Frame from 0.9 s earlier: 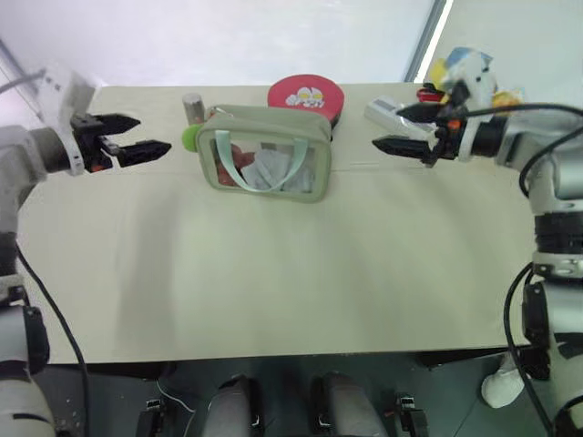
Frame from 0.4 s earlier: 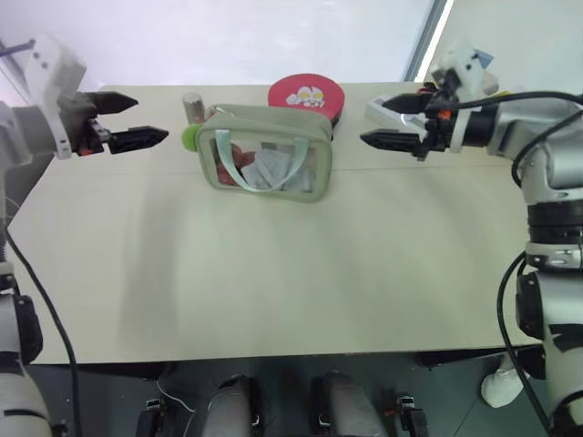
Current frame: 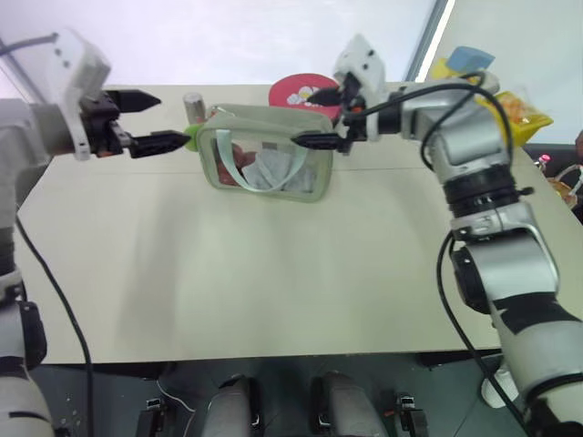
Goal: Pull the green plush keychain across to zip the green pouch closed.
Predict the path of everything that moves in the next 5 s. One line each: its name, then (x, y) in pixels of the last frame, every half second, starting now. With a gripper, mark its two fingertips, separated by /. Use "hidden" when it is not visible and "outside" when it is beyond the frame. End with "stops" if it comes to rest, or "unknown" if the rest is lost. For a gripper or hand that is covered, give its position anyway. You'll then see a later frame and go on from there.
green pouch: (264, 153) (263, 155) (281, 157) (276, 190) (276, 202) stops
green plush keychain: (193, 137) (191, 140) (203, 140) (190, 180) (190, 194) (190, 195) (190, 195) (191, 195) (224, 167) (242, 155) (245, 154)
left gripper: (161, 101)/(191, 137) (162, 127)/(195, 159) (117, 113)/(156, 141) (137, 123)/(173, 152) (147, 141)/(179, 170) (155, 159)/(185, 188) (180, 185)/(207, 212) (188, 200)/(190, 204) (220, 178)/(222, 184) (217, 158)/(228, 185) (200, 166)/(217, 198)
right gripper: (306, 99)/(291, 139) (295, 140)/(288, 153) (318, 134)/(310, 147) (316, 165)/(309, 185) (321, 178)/(320, 221) (334, 182)/(332, 212) (335, 190)/(330, 202) (335, 189)/(330, 200) (335, 185)/(329, 196) stops

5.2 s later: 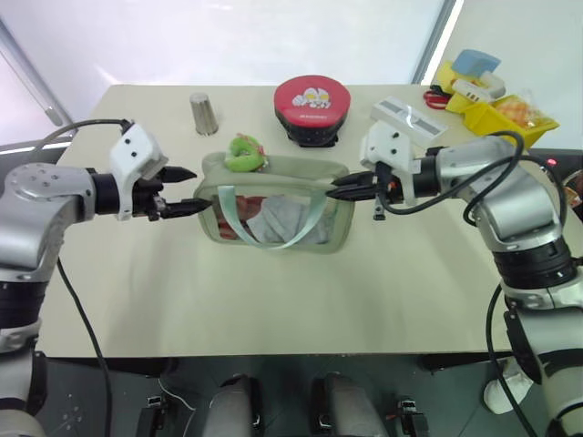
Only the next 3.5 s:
green pouch: (275, 202) (275, 202) (281, 201) (282, 200) (278, 199) (278, 198) (289, 197) (290, 200)
green plush keychain: (245, 154) (244, 152) (251, 151) (257, 149) (261, 145) (343, 108) (387, 163) hidden
left gripper: (197, 176)/(212, 203) (204, 186)/(209, 190) (209, 186)/(213, 190) (210, 186)/(214, 190) (206, 186)/(210, 189) (206, 187)/(210, 191) (217, 188)/(221, 192) (218, 189)/(223, 194)
right gripper: (332, 182)/(325, 193) (329, 183)/(323, 198) (289, 139)/(279, 168) (262, 124)/(252, 140) (264, 136)/(261, 140) (347, 106)/(344, 109) (394, 159)/(392, 165) (368, 212)/(367, 218)

